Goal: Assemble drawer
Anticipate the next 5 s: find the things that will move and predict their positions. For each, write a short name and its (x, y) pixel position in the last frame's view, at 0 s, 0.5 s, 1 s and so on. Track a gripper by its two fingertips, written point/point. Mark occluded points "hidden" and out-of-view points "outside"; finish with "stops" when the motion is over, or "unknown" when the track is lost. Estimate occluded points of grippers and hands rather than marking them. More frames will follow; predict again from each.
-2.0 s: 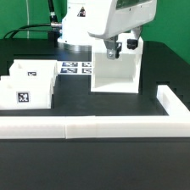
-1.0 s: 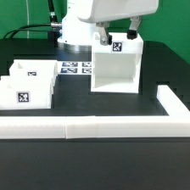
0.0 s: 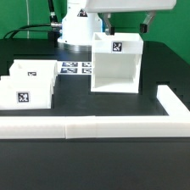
white drawer housing: (117, 63) (117, 63) (117, 63) (117, 63) (117, 63) (118, 63) (119, 66) (124, 77) (125, 78) (126, 80) (128, 81)
gripper: (113, 34)/(141, 33) (115, 34)/(144, 32) (120, 39)/(149, 37) (126, 44)/(153, 43) (134, 45)/(145, 45) (139, 45)/(141, 45) (140, 48)/(142, 48) (150, 58)/(152, 58) (157, 63)/(159, 63) (159, 63)/(162, 63) (158, 64)/(160, 63)

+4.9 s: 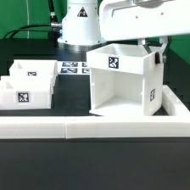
white drawer housing: (126, 81) (133, 81) (140, 81) (144, 83) (148, 86) stops
gripper: (156, 63)/(158, 63) (158, 62)/(160, 62) (155, 62)/(157, 62) (160, 65)/(161, 65) (165, 70)/(166, 70) (165, 74)/(168, 75) (160, 71)/(176, 75) (159, 62)/(180, 65) (156, 49)/(182, 49) (134, 49)/(172, 48) (117, 49)/(154, 44)

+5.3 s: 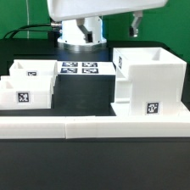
white drawer with knob: (25, 92) (25, 92) (25, 92) (25, 92) (25, 92) (25, 92) (25, 92) (24, 93) (26, 93) (34, 93) (43, 94)
gripper: (89, 42)/(124, 37) (76, 46)/(111, 41) (57, 57)/(90, 55) (36, 78)/(67, 76) (34, 80)/(65, 78) (34, 92)/(64, 90) (37, 93)/(58, 92) (46, 92)/(50, 92) (47, 92)/(49, 92) (65, 89)/(67, 89) (66, 90)/(68, 89)

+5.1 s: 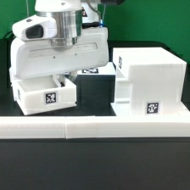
white drawer with knob: (44, 94) (52, 95) (60, 96) (68, 97) (69, 99) (75, 101) (81, 103) (89, 103) (91, 103) (93, 103) (97, 104)
gripper: (63, 91)/(65, 91) (65, 92)/(66, 91) (64, 92)/(65, 92) (64, 92)/(64, 91) (67, 94)/(67, 93) (72, 96)/(72, 96) (74, 98)/(74, 97) (79, 97)/(79, 96) (80, 98)/(80, 97) (82, 98)/(82, 98) (87, 99)/(87, 99)

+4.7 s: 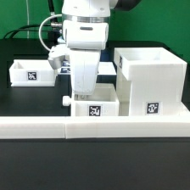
white drawer with knob: (94, 103) (100, 104) (104, 104) stops
gripper: (81, 99)/(81, 98) (87, 100)/(87, 100) (94, 100)/(93, 100) (92, 100)/(92, 99) stops

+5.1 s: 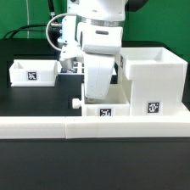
white drawer with knob: (104, 105) (108, 104) (111, 104) (111, 105) (110, 104) (109, 104) stops
gripper: (90, 100)/(90, 99) (94, 100)/(94, 99) (94, 100)/(94, 99) (97, 101)/(97, 100) (96, 101)/(96, 100) (97, 100)/(97, 99) (95, 99)/(97, 94) (91, 83)/(94, 71) (64, 87)/(65, 73) (57, 94)/(57, 79) (59, 102)/(58, 86)

